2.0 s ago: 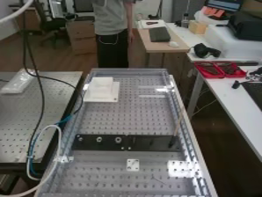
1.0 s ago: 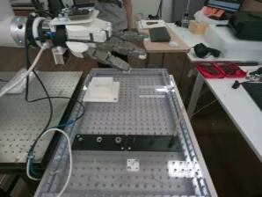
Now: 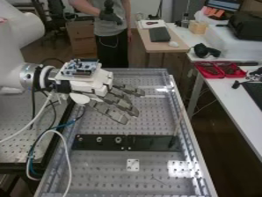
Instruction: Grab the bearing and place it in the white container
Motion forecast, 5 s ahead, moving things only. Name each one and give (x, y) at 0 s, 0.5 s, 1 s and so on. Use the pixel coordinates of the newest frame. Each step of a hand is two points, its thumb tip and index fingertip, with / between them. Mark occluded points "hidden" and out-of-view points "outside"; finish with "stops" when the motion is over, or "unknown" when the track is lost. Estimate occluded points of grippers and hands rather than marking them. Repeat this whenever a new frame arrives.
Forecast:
five-fingered robot hand: (119, 101)/(145, 93) (120, 109)/(147, 96) (122, 120)/(148, 104) (122, 126)/(149, 108) (122, 131)/(149, 111) (121, 134)/(149, 113) (119, 137)/(147, 116) (119, 138)/(147, 117) (119, 138)/(147, 117) (118, 138)/(145, 117) (117, 138)/(145, 118)
human hand in black glove on the left: (116, 22)/(122, 23) (116, 27)/(122, 27) (118, 31)/(124, 29) (118, 35)/(125, 31) (119, 37)/(126, 33) (119, 40)/(126, 35) (118, 41)/(126, 37) stops

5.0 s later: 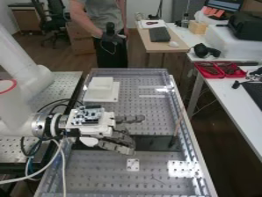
large metal bearing: hidden hidden hidden hidden hidden hidden hidden (124, 84) (121, 74) (111, 63) (102, 66)
five-fingered robot hand: (117, 138)/(145, 118) (117, 138)/(145, 119) (117, 139)/(145, 122) (117, 139)/(145, 122) (117, 139)/(144, 123) (117, 138)/(144, 121) (120, 126)/(146, 100) (122, 97)/(146, 68) (120, 73)/(143, 44) (109, 62)/(130, 38) (101, 65)/(120, 43)
human hand in black glove on the left: (117, 42)/(125, 37) (117, 43)/(125, 38) (117, 44)/(126, 39) (117, 44)/(126, 40) (117, 44)/(125, 40) (117, 43)/(126, 38) (118, 33)/(126, 29) (117, 20)/(124, 16) (113, 14)/(120, 11) (105, 14)/(112, 12) (103, 18)/(110, 15)
bare human hand on the right: (125, 38)/(127, 41) (125, 38)/(127, 41) (125, 38)/(127, 41) (125, 38)/(127, 41) (126, 38)/(127, 41) (126, 38)/(127, 41) (126, 39)/(127, 42) (127, 39)/(128, 42) (128, 39)/(129, 42) (122, 38)/(124, 40) (118, 38)/(120, 40)

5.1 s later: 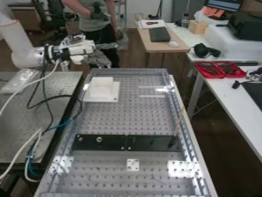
large metal bearing: (100, 67) hidden hidden hidden hidden hidden (97, 87) stops
five-fingered robot hand: (99, 66)/(118, 45) (99, 71)/(119, 52) (99, 77)/(119, 59) (99, 82)/(120, 66) (106, 60)/(130, 45) (112, 37)/(140, 24) (118, 14)/(150, 3) (119, 17)/(152, 6) (119, 19)/(154, 8) stops
human hand in black glove on the left: (103, 19)/(110, 16) (102, 20)/(110, 18) (102, 21)/(109, 20) (102, 23)/(108, 22) outside outside outside outside outside outside outside
bare human hand on the right: (117, 38)/(119, 40) (117, 38)/(120, 40) (117, 38)/(120, 39) (118, 38)/(121, 39) (129, 37)/(133, 37) (139, 35)/(146, 34) (150, 34)/(159, 32) (150, 34)/(159, 32) (150, 34)/(160, 32) (145, 34)/(153, 34) (138, 31)/(142, 34)

